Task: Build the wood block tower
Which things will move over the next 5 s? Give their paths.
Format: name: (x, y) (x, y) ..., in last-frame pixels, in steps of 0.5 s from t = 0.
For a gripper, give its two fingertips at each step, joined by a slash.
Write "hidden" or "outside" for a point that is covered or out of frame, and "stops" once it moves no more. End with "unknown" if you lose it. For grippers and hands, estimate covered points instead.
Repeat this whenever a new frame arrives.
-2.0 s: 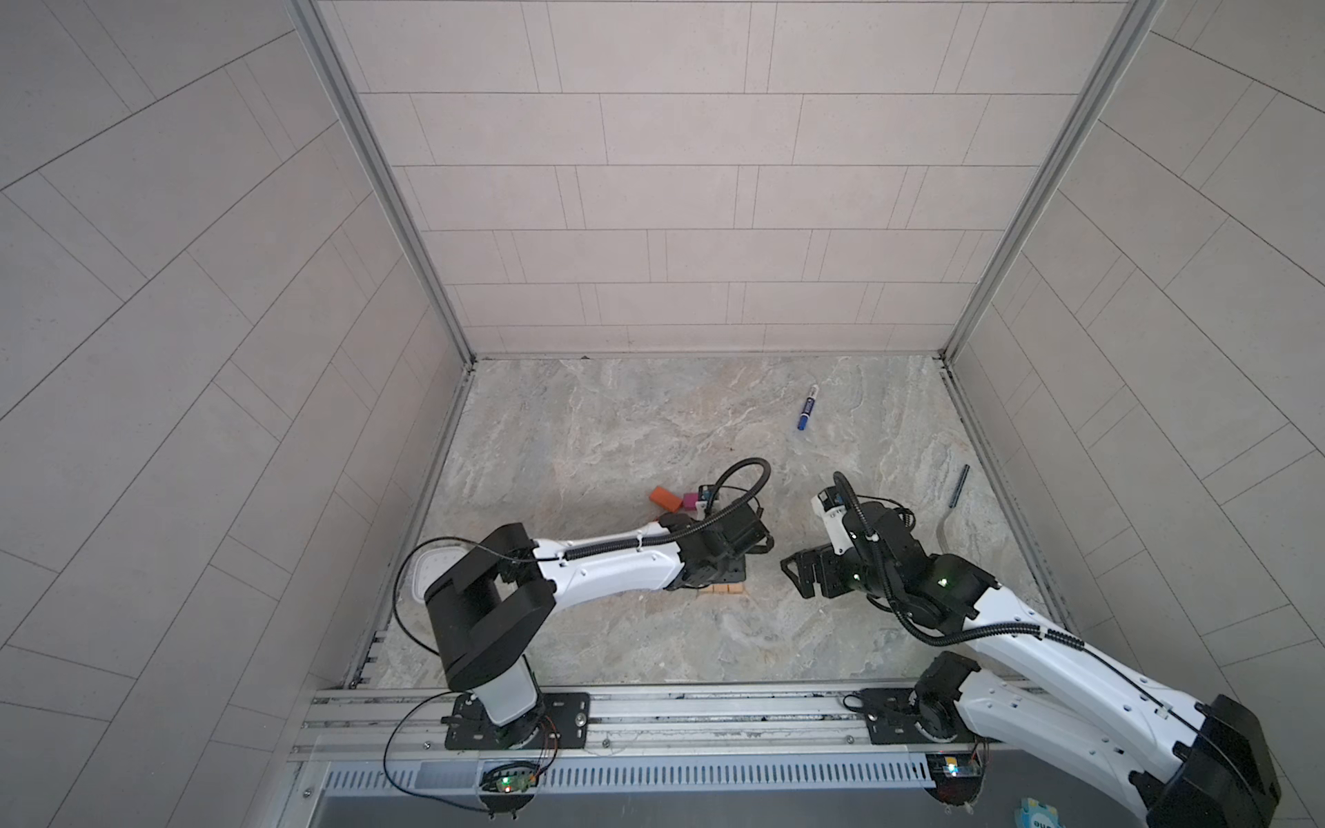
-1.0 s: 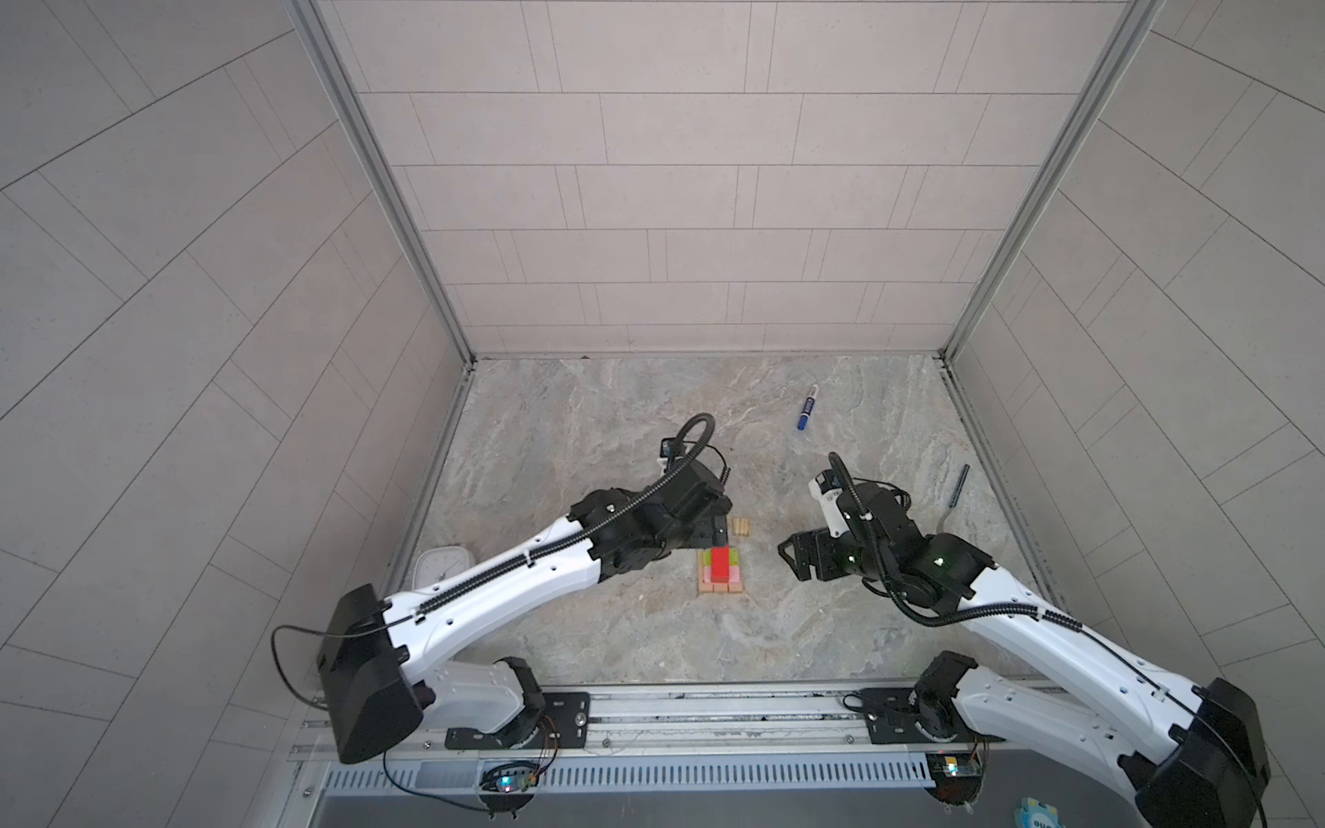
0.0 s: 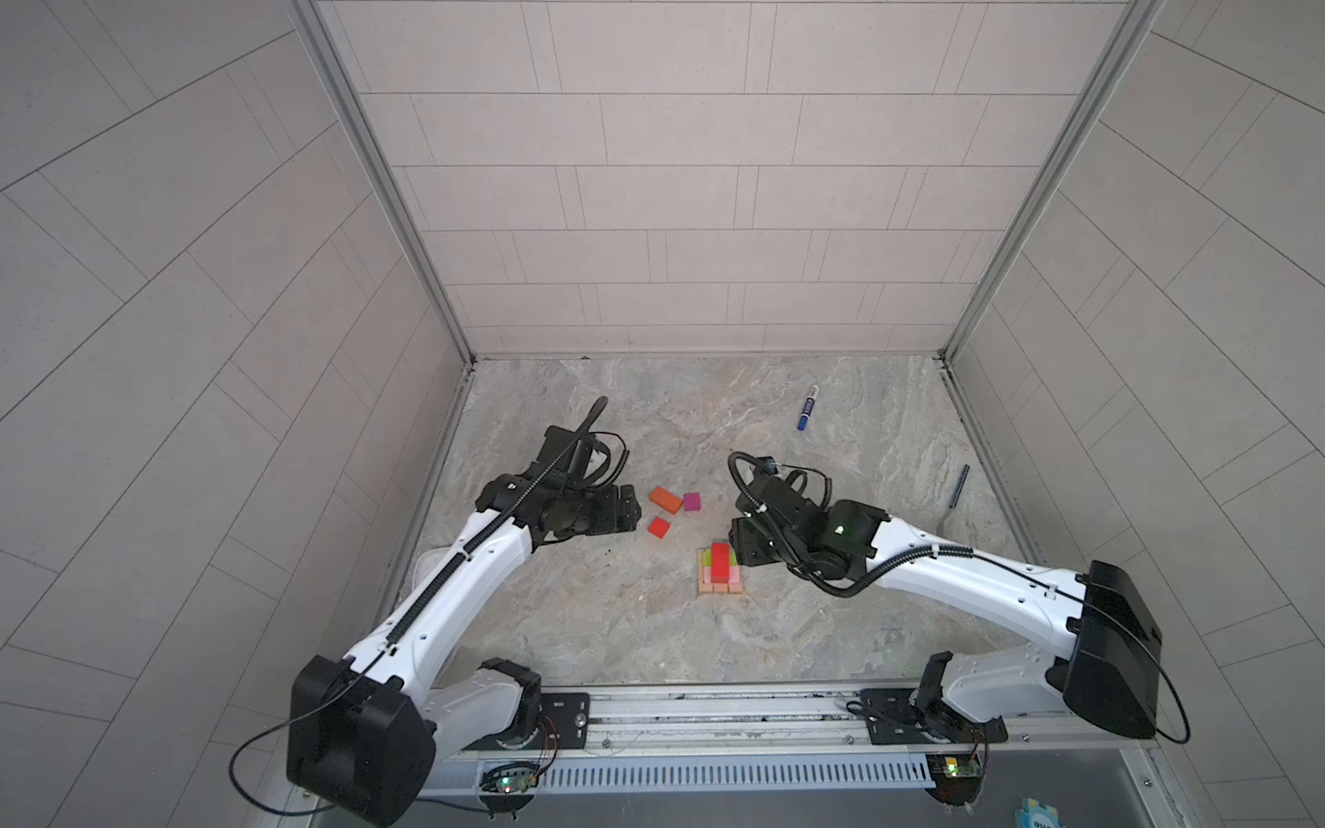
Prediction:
right gripper: (735, 553)/(731, 532) (712, 567)/(708, 540) (716, 578)/(710, 540) (717, 578)/(712, 541) (718, 578)/(713, 542) (718, 577)/(714, 543) (718, 575)/(714, 544) (718, 578)/(712, 542) (698, 559)/(689, 528) (687, 543)/(676, 515) (677, 527)/(663, 503)

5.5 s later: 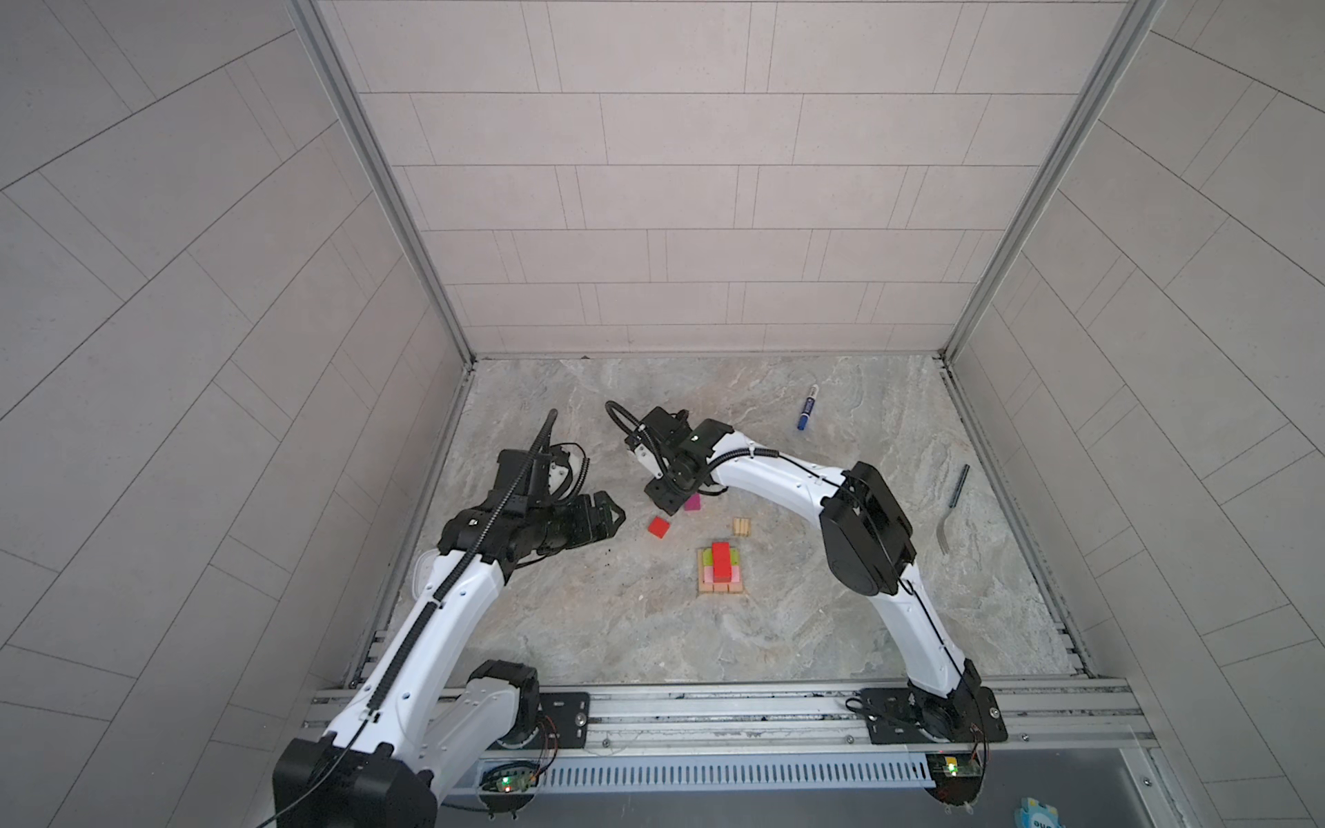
right gripper: (667, 511)/(650, 491) (669, 512)/(652, 492) (672, 513)/(654, 494) (682, 507)/(667, 487) (693, 500)/(684, 477) (704, 493)/(700, 468) (712, 530)/(708, 503) (716, 558)/(711, 529) (715, 569)/(712, 538) stops

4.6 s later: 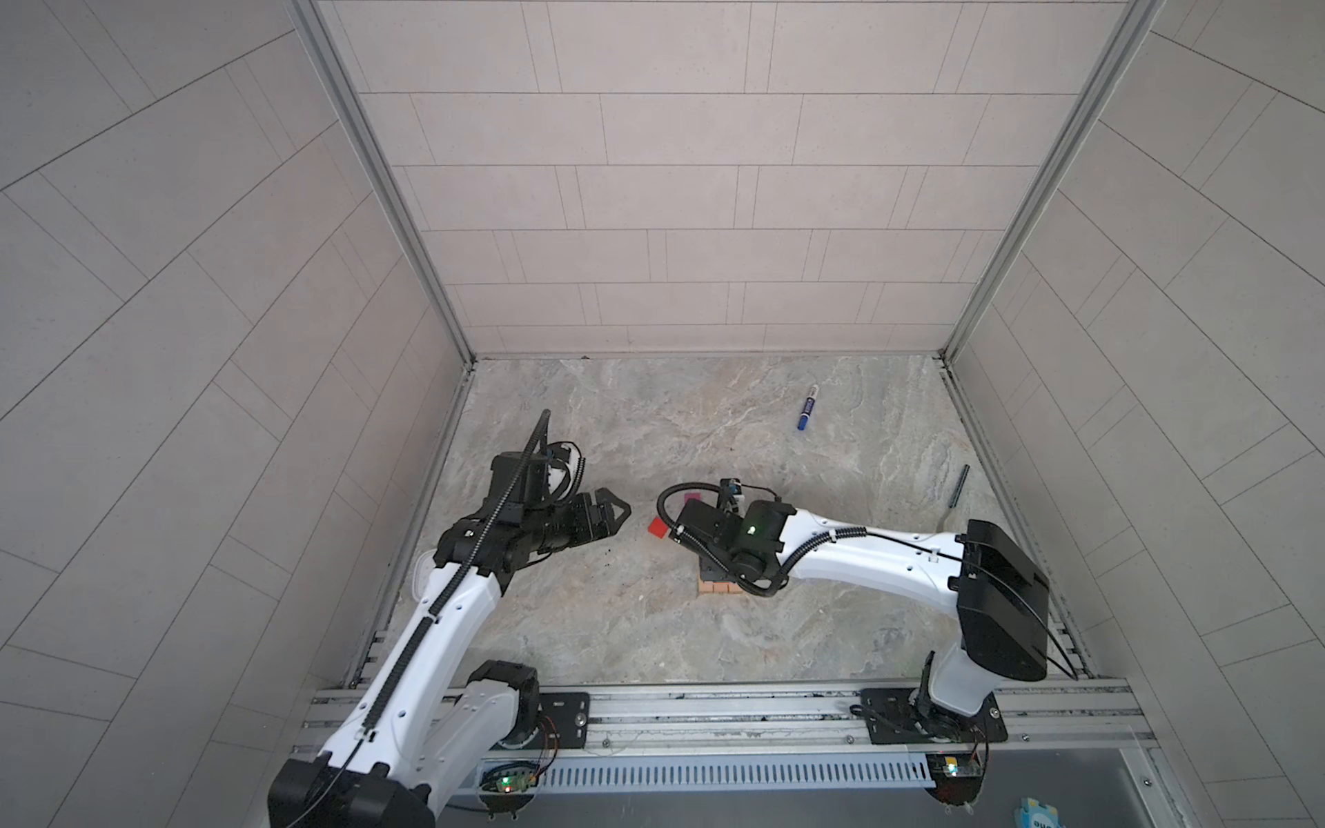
right gripper: (718, 575)/(716, 542) (718, 577)/(716, 542) (718, 578)/(716, 542) (718, 578)/(716, 542) (718, 578)/(716, 542) (718, 580)/(716, 542) (716, 580)/(713, 540) (715, 580)/(706, 542) (735, 601)/(719, 568) (745, 613)/(728, 585) (741, 609)/(725, 582)

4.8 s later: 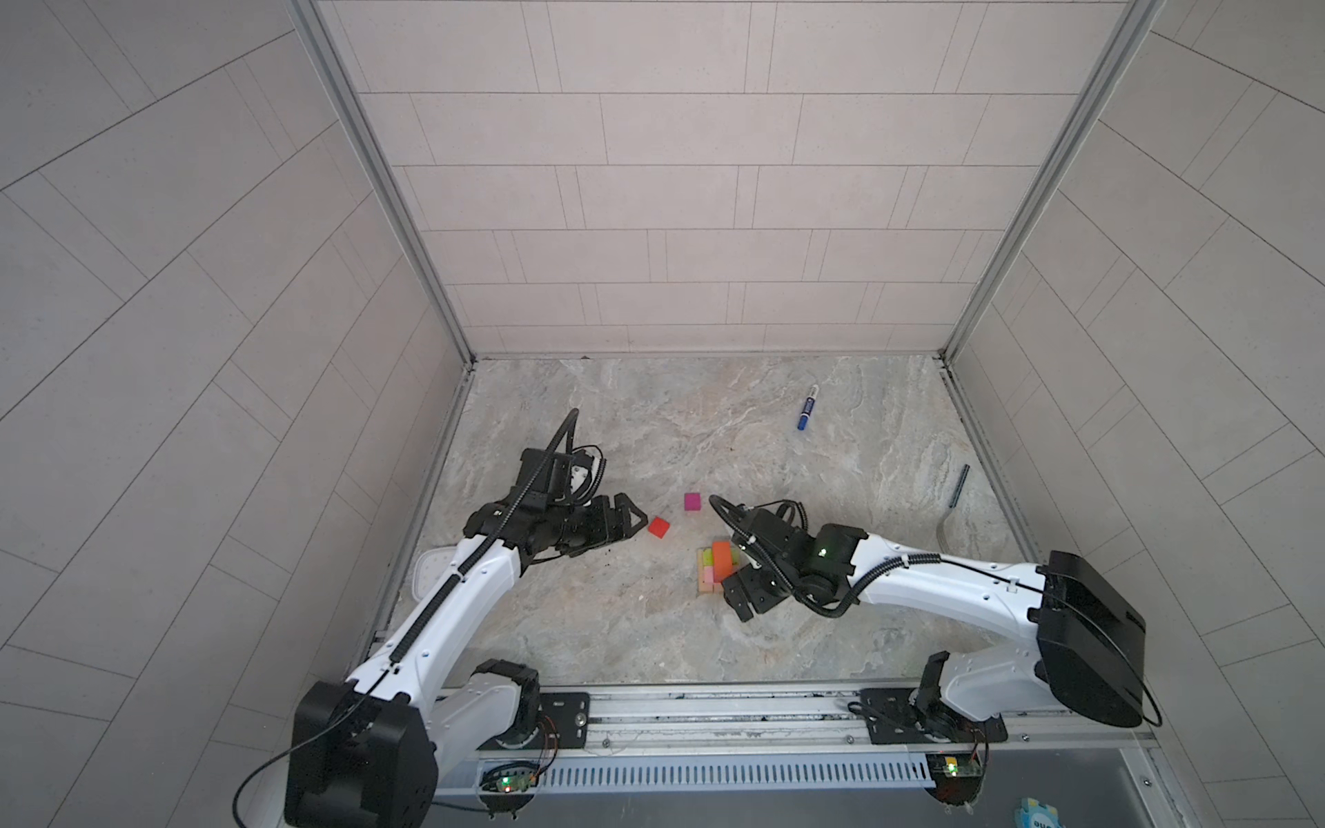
right gripper: (741, 613)/(725, 586) (739, 602)/(725, 575) (737, 600)/(723, 573) (735, 594)/(726, 579) (732, 592)/(724, 577) (730, 591)/(722, 576) (733, 582)/(725, 567) (745, 564)/(736, 546) (764, 538)/(756, 517) (747, 522)/(745, 497) (743, 528)/(741, 503)

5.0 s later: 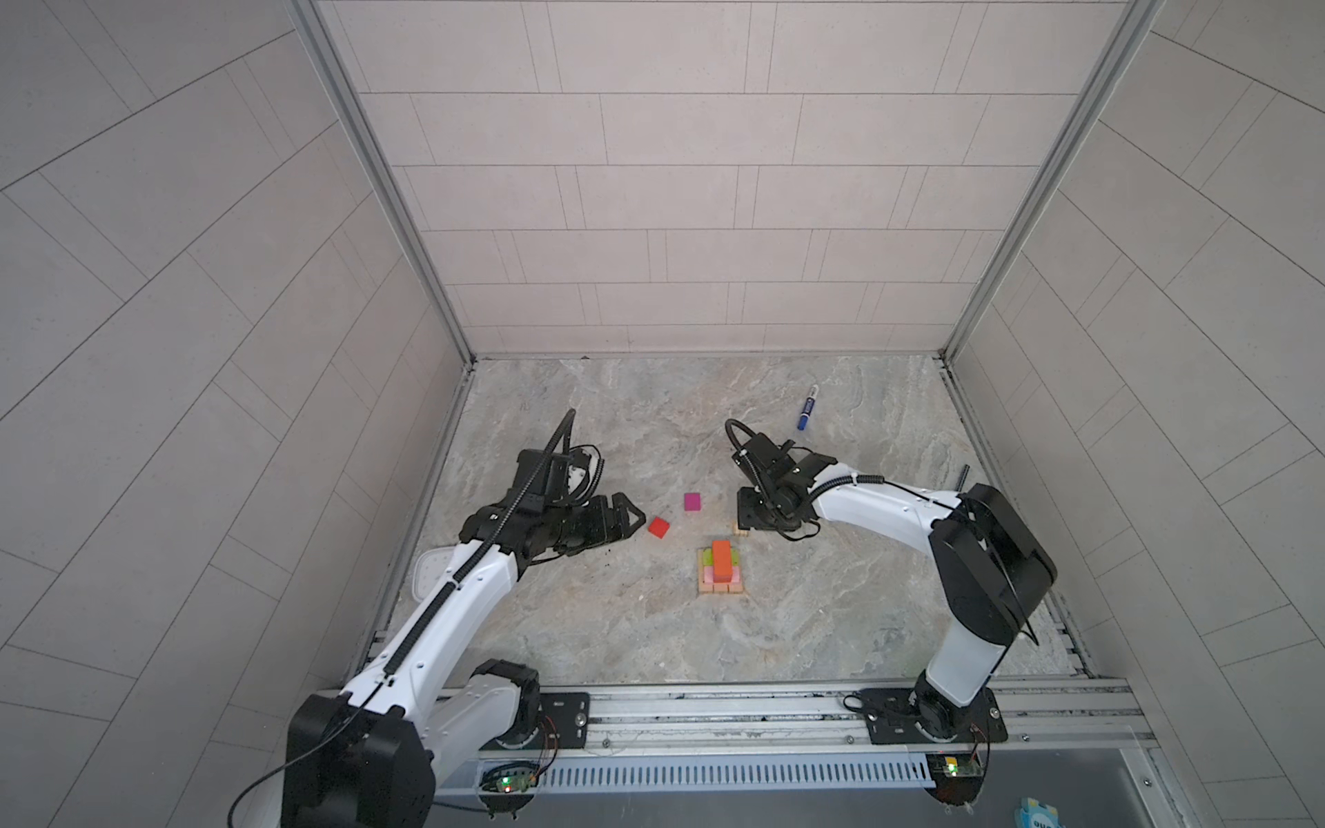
right gripper: (743, 528)/(741, 503) (739, 532)/(737, 510) (739, 532)/(737, 514) (743, 528)/(741, 511) (748, 529)/(746, 512) (740, 539)/(738, 522) (726, 552)/(724, 535) (720, 558)/(718, 542) stops

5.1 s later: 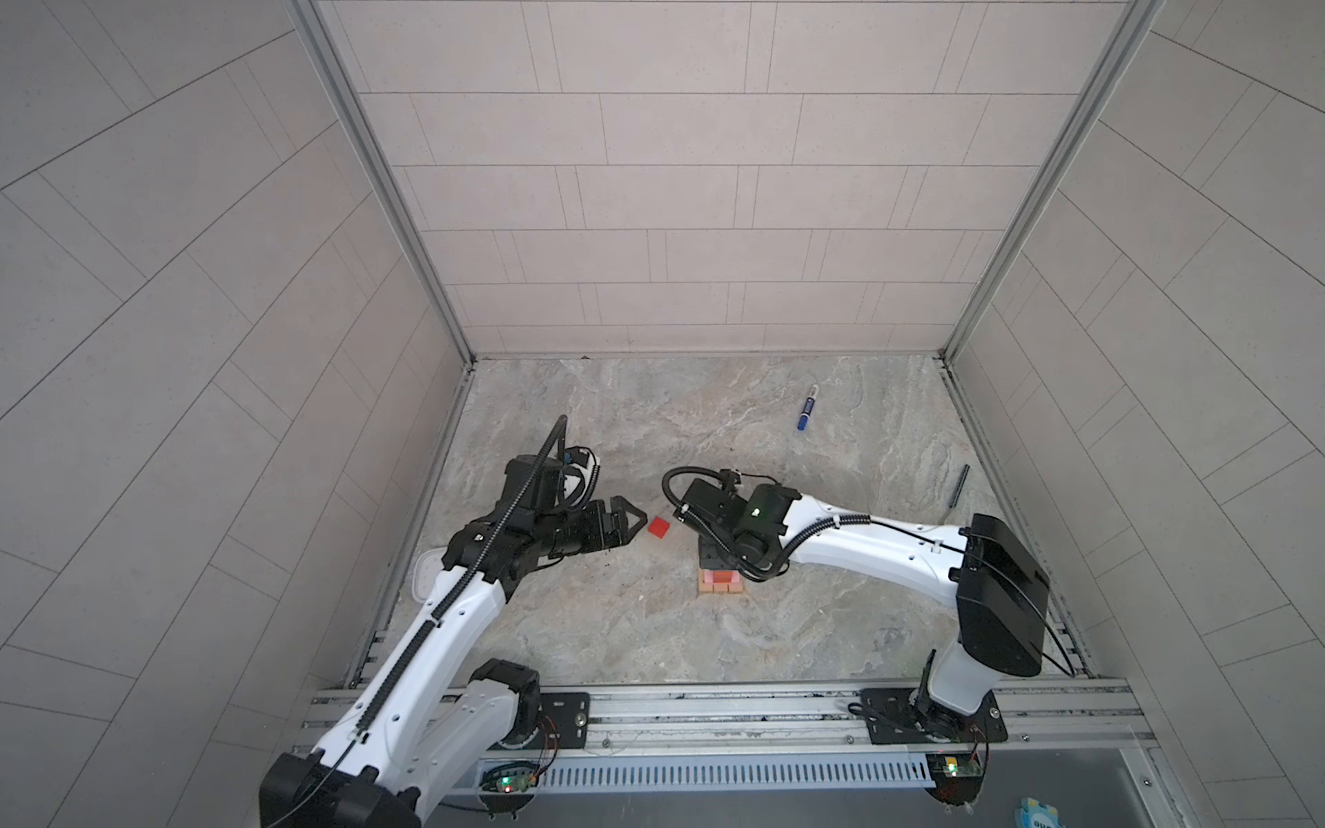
right gripper: (720, 561)/(718, 544) (720, 561)/(718, 544) (720, 561)/(718, 544) (720, 561)/(718, 544) (720, 561)/(718, 544) (720, 561)/(718, 544) (720, 562)/(718, 543) (717, 565)/(714, 534) (725, 552)/(721, 522) (760, 536)/(753, 511) (776, 530)/(770, 509)

